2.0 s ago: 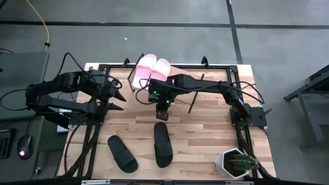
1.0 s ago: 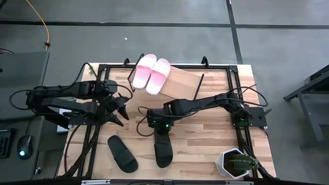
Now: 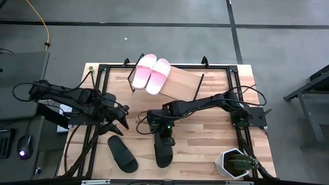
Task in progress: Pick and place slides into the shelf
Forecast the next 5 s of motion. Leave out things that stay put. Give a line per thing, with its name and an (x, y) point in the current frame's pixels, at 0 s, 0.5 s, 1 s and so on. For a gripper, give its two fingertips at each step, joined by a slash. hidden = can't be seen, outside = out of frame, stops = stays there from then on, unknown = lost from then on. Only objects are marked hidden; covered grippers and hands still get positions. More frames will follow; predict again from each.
robot's right gripper: (161, 143)/(161, 143) (156, 135)/(156, 135) (156, 133)/(156, 133) (156, 133)/(156, 133) (158, 133)/(158, 131) (157, 133)/(159, 126) (156, 133)/(157, 126) (157, 130)/(157, 129) (157, 133)/(157, 130) (156, 133)/(157, 127) (156, 136)/(157, 130)

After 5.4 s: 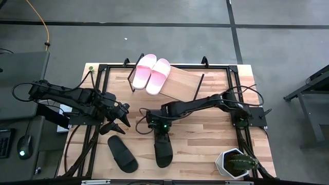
black slide: (163, 145) (163, 145) (163, 145) (163, 145) (163, 145) (163, 143) (161, 136) (161, 130) (162, 120) (167, 109) (172, 101)
robot's right gripper: (158, 141)/(159, 136) (161, 146)/(161, 140) (160, 150)/(160, 144) (162, 153)/(162, 147) (162, 154)/(162, 151) (161, 152)/(161, 151) (159, 145)/(159, 145) (158, 140)/(158, 140) (159, 129)/(159, 129) (163, 117)/(163, 117) (167, 108)/(167, 107)

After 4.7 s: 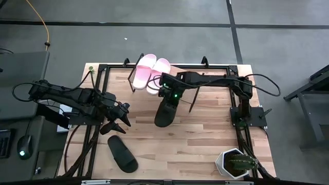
black slide: (169, 105) (174, 98) (179, 90) (183, 86) (187, 84) (189, 83) stops
robot's right gripper: (164, 113)/(164, 113) (169, 104)/(169, 104) (175, 98)/(176, 98) (179, 95)/(179, 94) (183, 90)/(183, 90) (185, 91)/(185, 91) (184, 94)/(184, 94) (185, 95)/(185, 93) (185, 95)/(186, 93) (186, 94)/(186, 92) (187, 90)/(188, 88)

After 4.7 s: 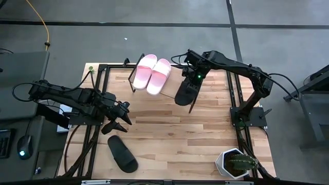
robot's left gripper: (131, 125)/(127, 132) (131, 125)/(127, 132) (131, 125)/(127, 132) (131, 125)/(127, 132) (131, 125)/(127, 131) (125, 129)/(121, 135) (117, 139)/(116, 141) (117, 144)/(116, 144) (122, 147)/(121, 151) (122, 149)/(120, 156) (124, 150)/(123, 157)
robot's right gripper: (186, 93)/(187, 91) (187, 91)/(187, 89) (187, 92)/(188, 90) (188, 87)/(189, 86) (189, 83)/(190, 81) (183, 90)/(184, 88) (177, 97)/(177, 94) (176, 95)/(176, 92) (176, 98)/(176, 94) (175, 99)/(175, 95) (172, 103)/(172, 99)

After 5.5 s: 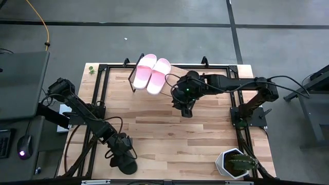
black slide: (122, 155) (122, 155) (122, 155) (121, 150) (124, 133) (128, 131) (132, 128) (136, 125) (139, 124) (145, 116) (153, 107)
robot's left gripper: (125, 154)/(124, 161) (126, 154)/(125, 159) (125, 157)/(125, 158) (121, 154)/(121, 154) (124, 141)/(124, 141) (125, 139)/(125, 139) (130, 133)/(130, 133) (134, 133)/(133, 133) (135, 134)/(135, 134) (141, 122)/(140, 123) (152, 117)/(152, 117)
robot's right gripper: (172, 107)/(172, 103) (171, 107)/(171, 103) (171, 107)/(171, 103) (171, 107)/(171, 103) (171, 107)/(170, 103) (167, 103)/(168, 100) (163, 100)/(163, 98) (161, 100)/(161, 97) (159, 101)/(159, 97) stops

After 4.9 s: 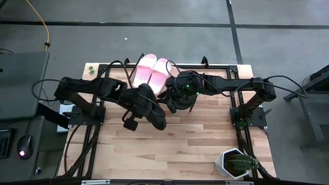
black slide: (152, 107) (156, 108) (159, 108) (158, 107) (160, 97) (160, 85) (161, 77) (163, 76) (167, 77) (167, 79) (166, 80)
robot's left gripper: (150, 116)/(150, 116) (154, 117)/(154, 117) (159, 116)/(159, 116) (158, 116)/(158, 116) (152, 112)/(150, 116) (143, 118)/(139, 126) (133, 118)/(129, 126) stops
robot's right gripper: (156, 101)/(157, 98) (157, 103)/(159, 97) (156, 101)/(158, 95) (157, 97)/(157, 96) (158, 89)/(159, 88) (158, 75)/(159, 74) (161, 67)/(162, 67) (165, 67)/(166, 66) (170, 69)/(171, 68) (168, 70)/(169, 69) (172, 74)/(174, 73)

